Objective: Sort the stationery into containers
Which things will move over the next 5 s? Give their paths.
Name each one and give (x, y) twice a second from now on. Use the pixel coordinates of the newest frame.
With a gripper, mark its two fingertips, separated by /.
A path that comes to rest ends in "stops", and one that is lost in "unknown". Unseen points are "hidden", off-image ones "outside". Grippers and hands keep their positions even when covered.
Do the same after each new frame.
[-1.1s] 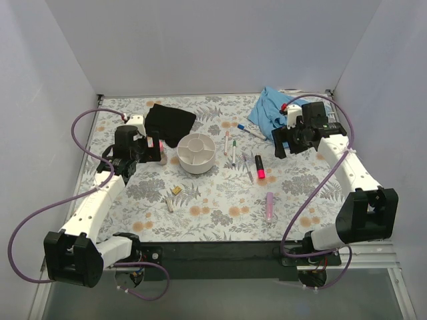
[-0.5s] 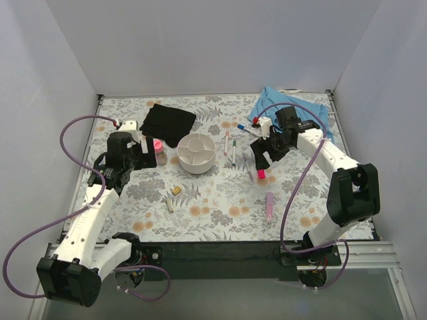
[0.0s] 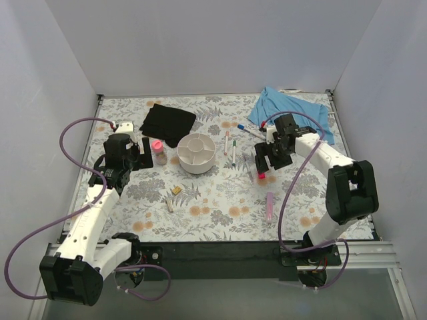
black highlighter with pink cap: (260, 167) (260, 167) (260, 167) (259, 167) hidden hidden hidden (197, 126) (200, 132) (201, 130) (203, 135)
robot's left gripper: (123, 159)/(148, 156) (122, 159)/(147, 156) (119, 157)/(145, 153) (116, 156)/(140, 150) (114, 146)/(138, 143) (110, 145)/(135, 142) (126, 133)/(148, 132) (127, 132)/(150, 128) (129, 130)/(151, 127) stops
robot's right gripper: (259, 173)/(274, 168) (255, 167)/(268, 163) (257, 168)/(262, 166) (250, 148)/(253, 146) (213, 115)/(213, 110) (231, 118)/(228, 114) (203, 104)/(202, 100) (198, 136)/(199, 133) (198, 131)/(199, 129) (200, 130)/(201, 128) (202, 137)/(204, 134)

